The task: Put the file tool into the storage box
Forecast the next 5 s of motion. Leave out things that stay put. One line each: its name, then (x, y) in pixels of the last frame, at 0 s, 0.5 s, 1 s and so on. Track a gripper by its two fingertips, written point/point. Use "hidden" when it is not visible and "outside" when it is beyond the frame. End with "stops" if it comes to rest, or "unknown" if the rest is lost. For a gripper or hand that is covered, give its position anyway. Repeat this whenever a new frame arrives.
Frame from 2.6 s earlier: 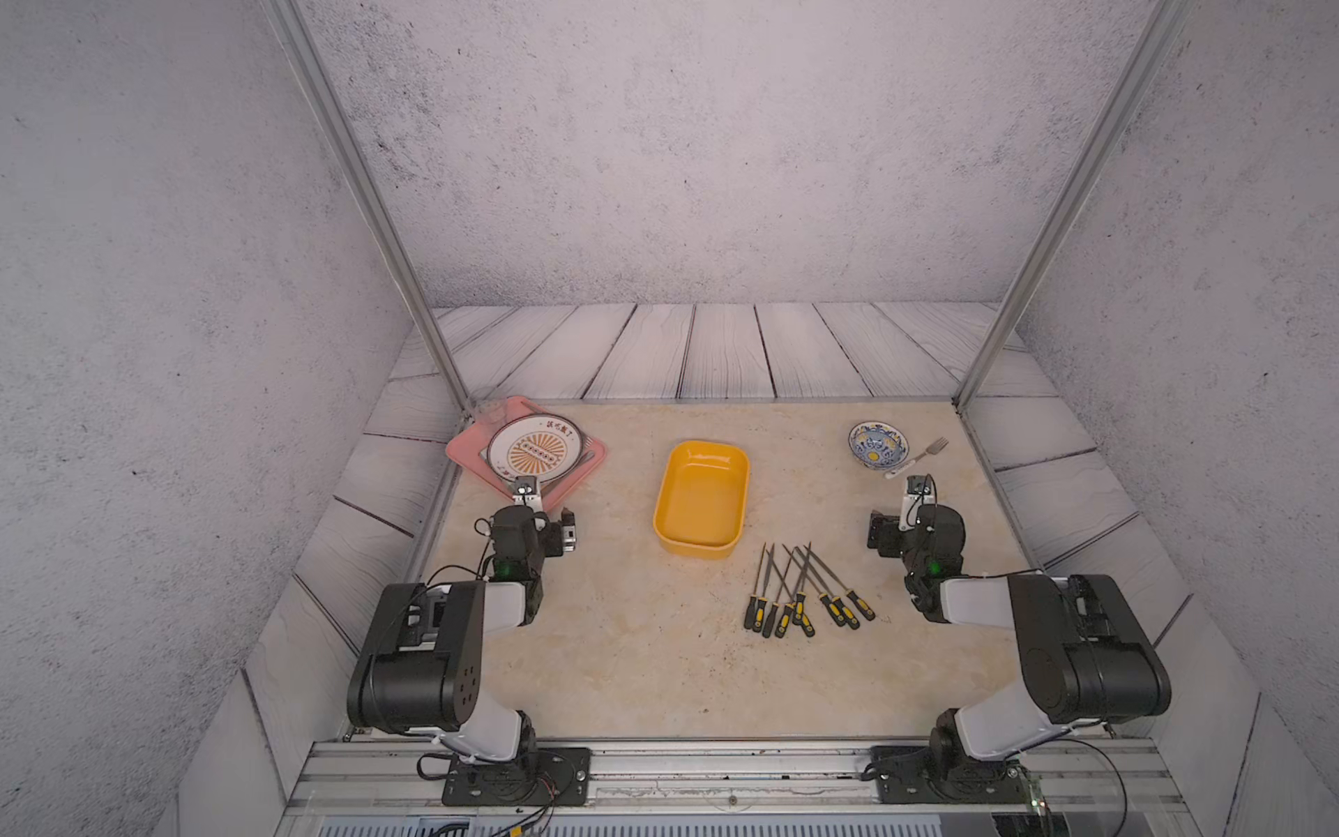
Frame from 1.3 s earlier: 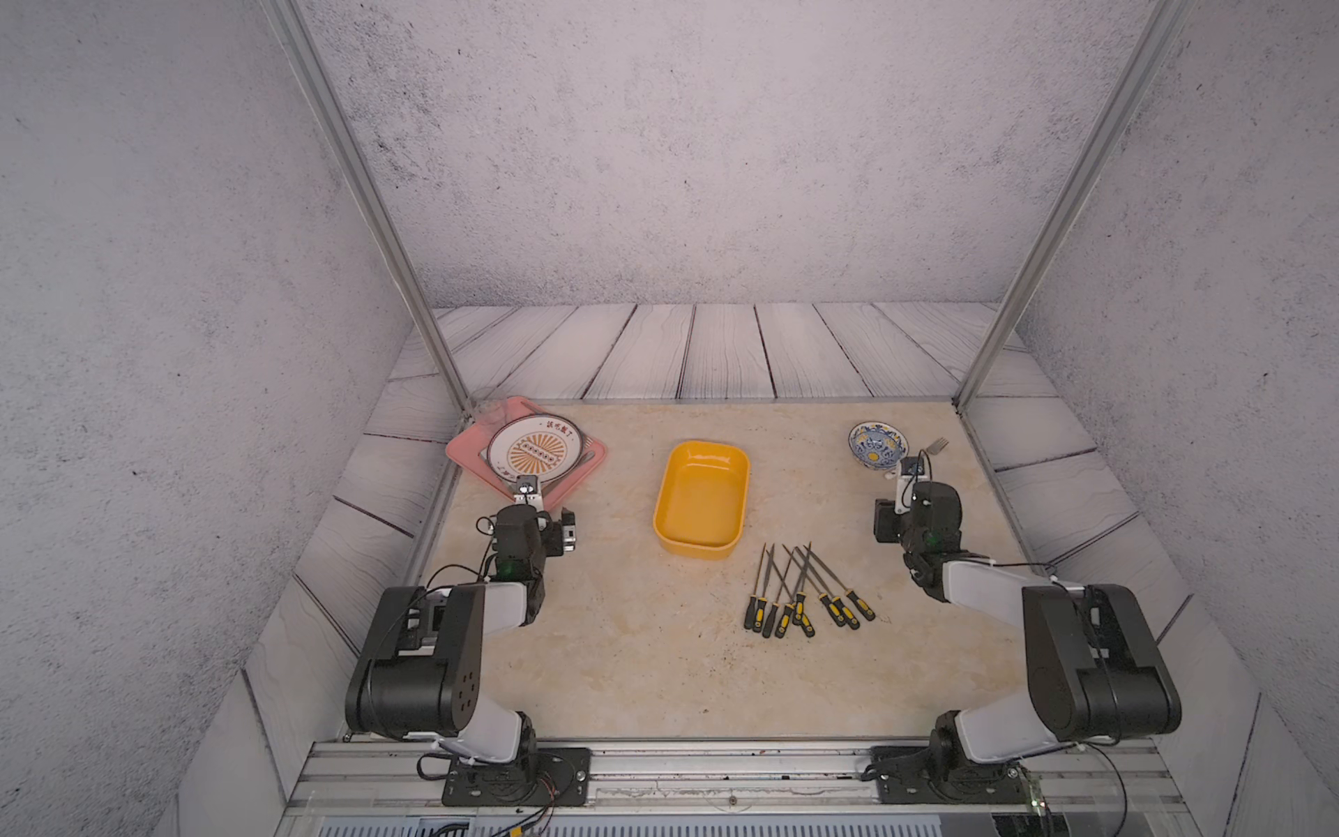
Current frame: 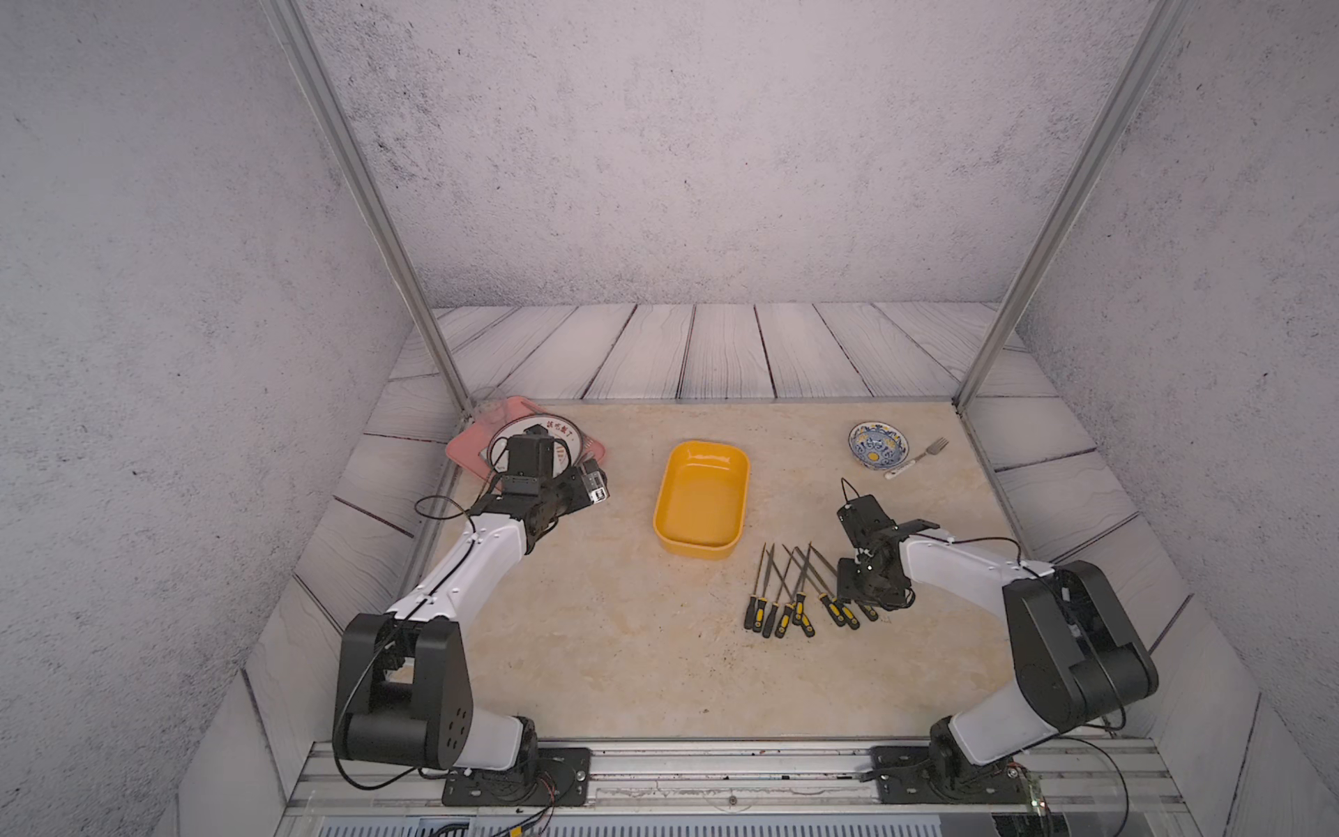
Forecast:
file with black-yellow handle: (845, 586) (819, 556) (792, 527) (777, 523) (789, 531) stops
file with black-yellow handle: (829, 590) (829, 591) (829, 592) (829, 592) (829, 592) (829, 592) (829, 592) (830, 584) (805, 542) (750, 501) (744, 504)
robot's left gripper: (559, 496)/(605, 478) (573, 488)/(618, 472) (652, 479)/(692, 471) (709, 501)/(743, 497) (707, 502)/(742, 500) (704, 500)/(740, 499) (704, 499)/(740, 498) (704, 500)/(740, 499) (715, 506)/(750, 505) (730, 518)/(764, 518) (732, 514)/(764, 514)
robot's right gripper: (845, 595)/(874, 599) (841, 592)/(848, 593) (796, 533)/(802, 535) (756, 506)/(756, 506) (760, 504)/(776, 508) (802, 547)/(821, 548) (831, 604)/(849, 605) (839, 618)/(843, 618) (796, 559)/(801, 560) (740, 526)/(743, 528) (737, 530)/(741, 532)

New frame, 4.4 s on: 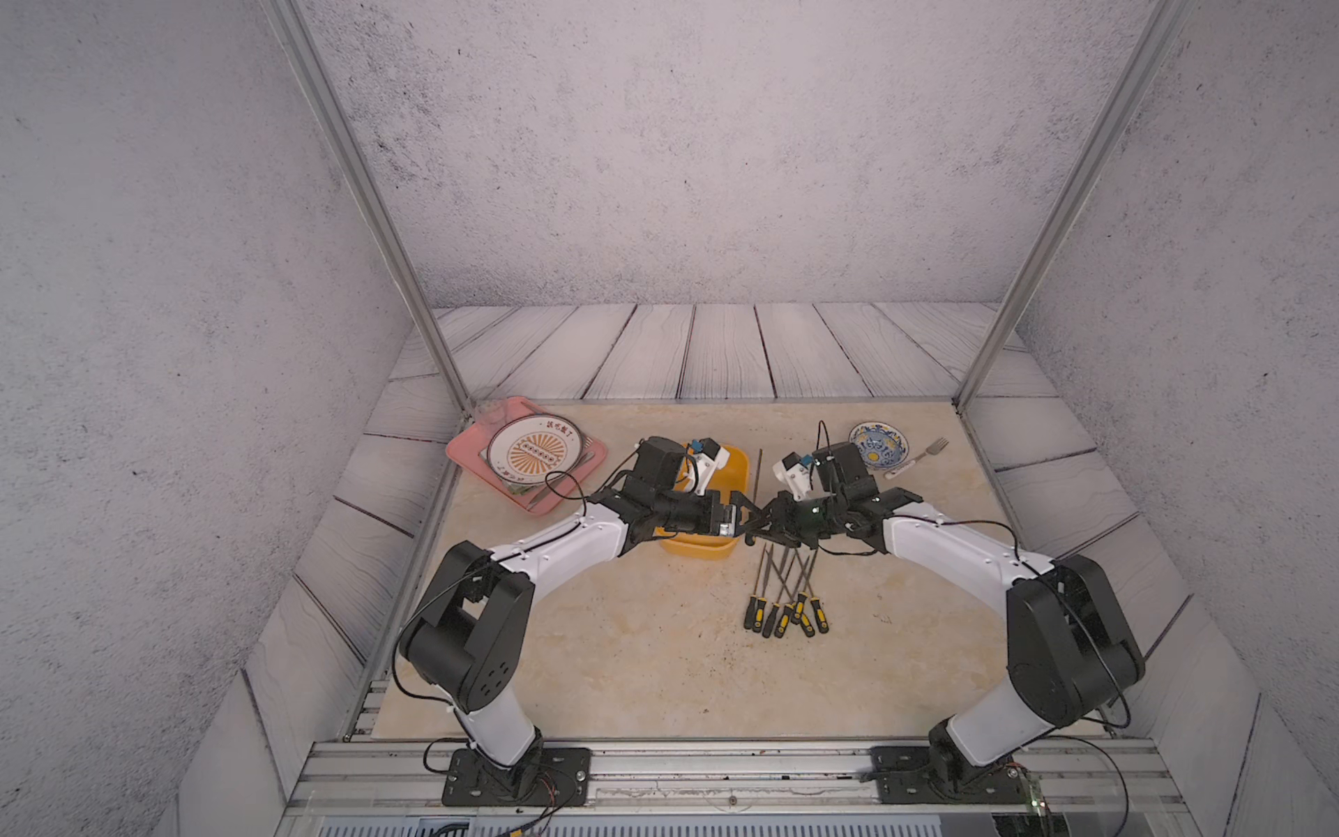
file with black-yellow handle: (753, 502) (744, 502) (746, 508) (748, 510) (745, 498) (733, 488) (721, 511) stops
file with black-yellow handle: (803, 588) (803, 588) (803, 588) (803, 588) (803, 588) (803, 588) (803, 588) (803, 588) (804, 584) (803, 569) (770, 536)
robot's left gripper: (730, 517)/(764, 517) (734, 517)/(766, 517) (724, 502)/(750, 497) (750, 518)/(758, 516) (754, 505)/(755, 505) (717, 491)/(718, 491) (719, 514)/(733, 512) (712, 503)/(738, 499) (712, 506)/(737, 501) (719, 505)/(744, 499) (746, 515)/(766, 507)
robot's right gripper: (746, 528)/(750, 530) (737, 530)/(741, 531) (741, 538)/(744, 540) (742, 542)/(745, 544) (741, 535)/(747, 538) (749, 534)/(756, 536) (767, 550)/(782, 555) (795, 596)/(811, 601) (791, 603)/(803, 607) (792, 587)/(799, 589) (756, 551)/(761, 553)

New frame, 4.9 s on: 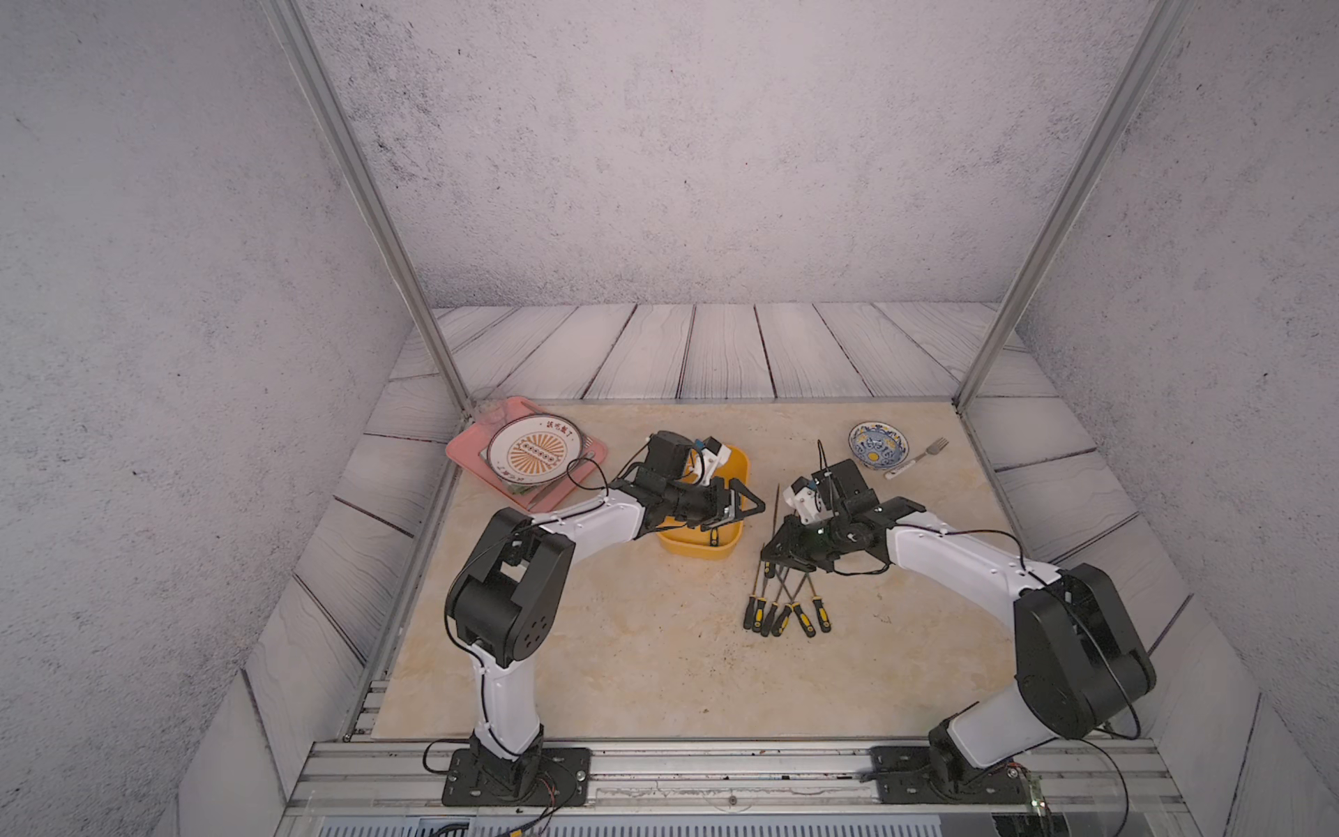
file with black-yellow handle: (814, 592) (814, 592) (814, 592) (814, 592) (814, 592) (816, 592) (809, 582) (764, 533) (747, 518) (740, 505) (709, 510)
file with black-yellow handle: (772, 538) (759, 522) (742, 513) (714, 516) stops
robot's left gripper: (743, 515)/(764, 507) (756, 512)/(762, 510) (747, 506)/(749, 506) (710, 500)/(713, 499) (702, 506)/(715, 502) (705, 493)/(719, 489) (706, 495)/(727, 488) (739, 499)/(758, 493) (748, 503)/(755, 500) (751, 496)/(752, 496) (712, 475)/(714, 475)
robot's right gripper: (762, 556)/(767, 558) (740, 535)/(745, 537) (738, 533)/(755, 540) (751, 539)/(769, 546) (780, 571)/(802, 578) (808, 611)/(833, 616) (814, 608)/(819, 609) (754, 547)/(757, 548) (740, 539)/(743, 540) (736, 529)/(748, 535) (743, 533)/(755, 539)

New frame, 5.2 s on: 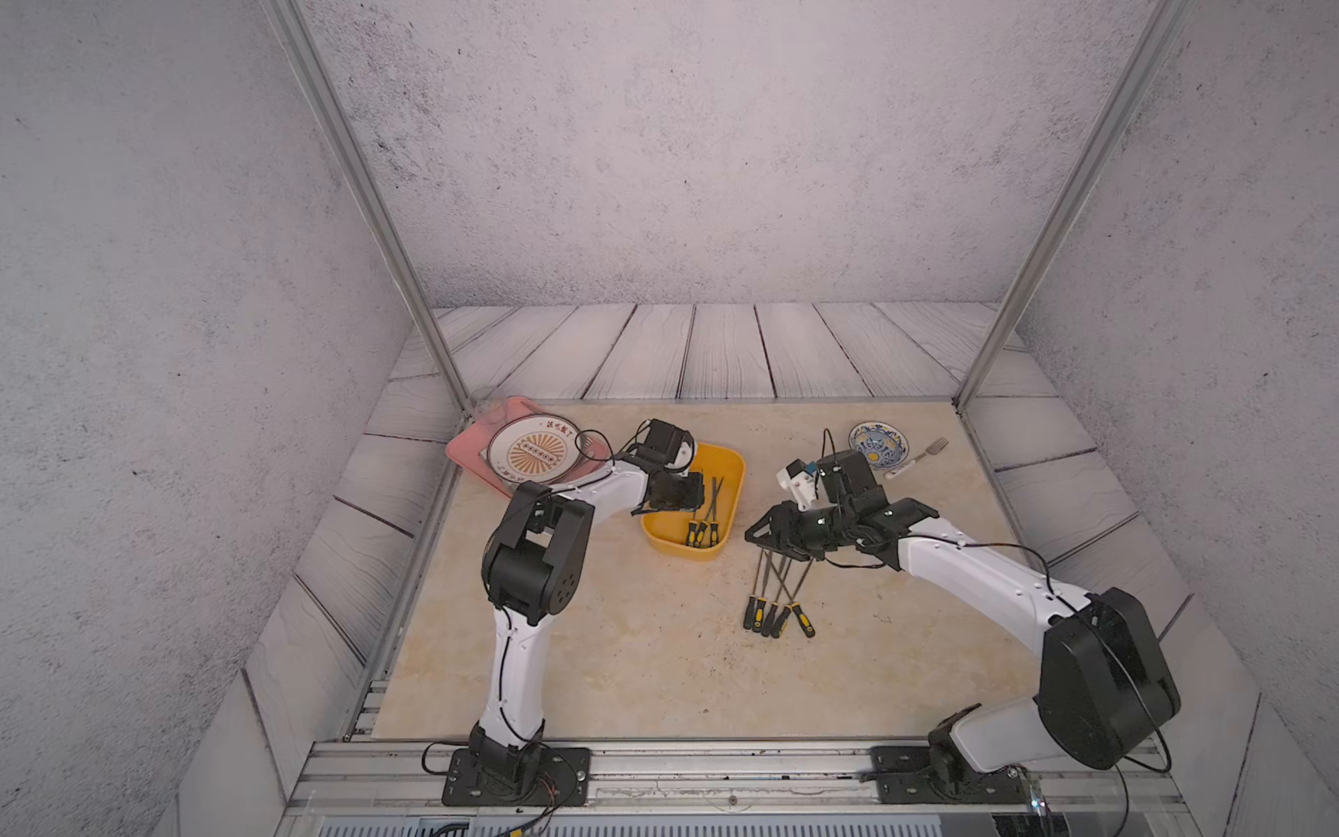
file with black-yellow handle: (791, 598) (791, 598) (791, 598) (794, 589) (806, 561) (754, 528) (740, 513) (717, 498) (698, 521) stops
robot's left gripper: (699, 500)/(704, 500) (694, 488)/(712, 488) (692, 497)/(710, 495) (694, 498)/(712, 496) (703, 495)/(727, 491) (738, 494)/(758, 489) (753, 493)/(754, 492) (725, 465)/(727, 464) (694, 509)/(710, 510) (683, 502)/(719, 502) (685, 505)/(720, 504)
robot's right gripper: (745, 536)/(757, 542) (779, 579)/(799, 585) (798, 625)/(820, 628) (797, 621)/(803, 621) (803, 590)/(809, 590) (748, 556)/(753, 557) (737, 546)/(742, 546) (738, 539)/(752, 541) (751, 561)/(768, 563) (769, 619)/(789, 621) (772, 624)/(790, 625)

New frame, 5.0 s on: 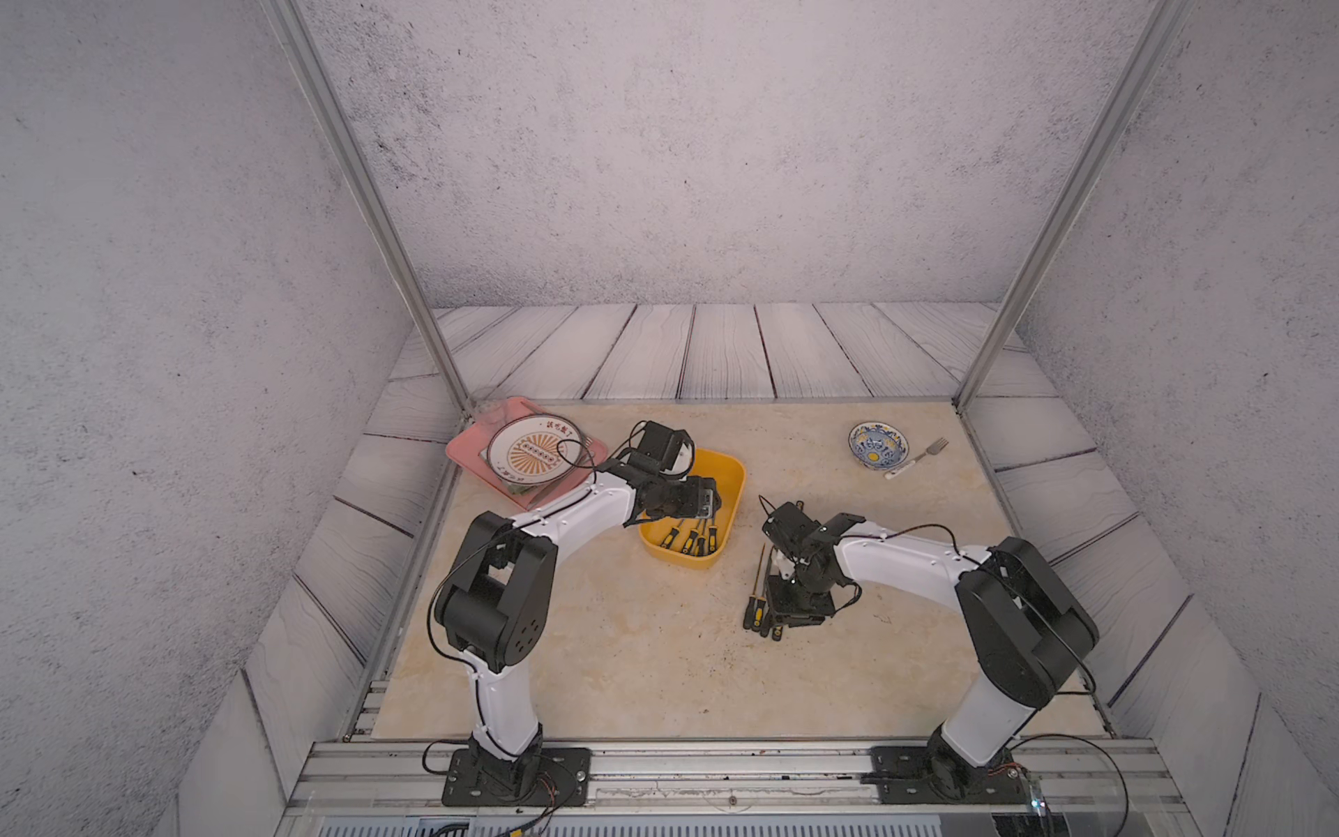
file with black-yellow handle: (783, 598) (784, 602) (784, 600) (752, 535) (737, 502) (705, 504) (687, 519) stops
file with black-yellow handle: (772, 598) (768, 598) (768, 598) (768, 598) (768, 598) (768, 598) (768, 598) (768, 598) (769, 598) (765, 579) (755, 542)
robot's left gripper: (684, 505)/(720, 504) (686, 506)/(721, 504) (689, 506)/(724, 504) (719, 504)/(750, 501) (743, 500)/(748, 499) (724, 493)/(726, 493) (683, 525)/(702, 524) (686, 509)/(706, 509) (686, 510)/(706, 509) (690, 510)/(716, 508) (724, 512)/(749, 509)
robot's right gripper: (772, 624)/(790, 625) (780, 631)/(798, 630) (788, 628)/(796, 627) (747, 564)/(753, 564) (735, 530)/(741, 530) (737, 517)/(753, 519) (751, 550)/(769, 552) (763, 606)/(782, 608) (765, 627)/(783, 626) (775, 619)/(781, 618) (756, 573)/(762, 573)

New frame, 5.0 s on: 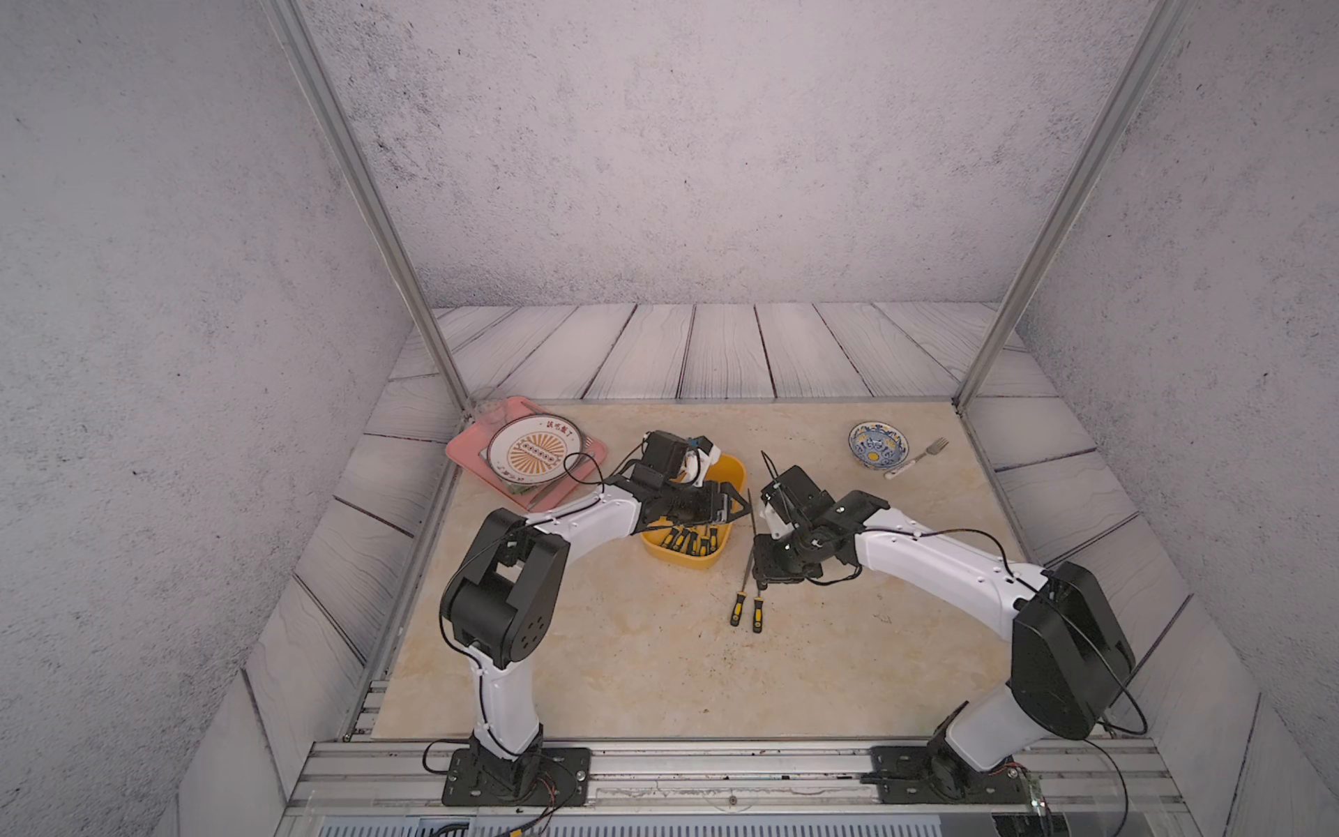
file with black-yellow handle: (755, 542) (735, 509) (697, 502) (697, 524) stops
file with black-yellow handle: (759, 592) (759, 592) (759, 592) (759, 592) (759, 592) (760, 592) (762, 566) (730, 511) (730, 497) (684, 495) (669, 515)
robot's left gripper: (724, 512)/(749, 509) (752, 506)/(757, 504) (719, 497)/(719, 496) (695, 519)/(713, 516) (694, 521)/(713, 518) (694, 520)/(715, 517) (706, 511)/(731, 506) (727, 510)/(746, 506) (743, 502)/(744, 502) (689, 499)/(691, 499) (665, 513)/(683, 515)
robot's right gripper: (756, 573)/(762, 573) (739, 537)/(744, 537) (740, 532)/(755, 532) (749, 556)/(766, 557) (751, 599)/(768, 600) (760, 619)/(766, 619) (763, 590)/(769, 590) (728, 538)/(734, 538) (732, 524)/(743, 525) (751, 532)/(765, 533) (756, 559)/(772, 561)

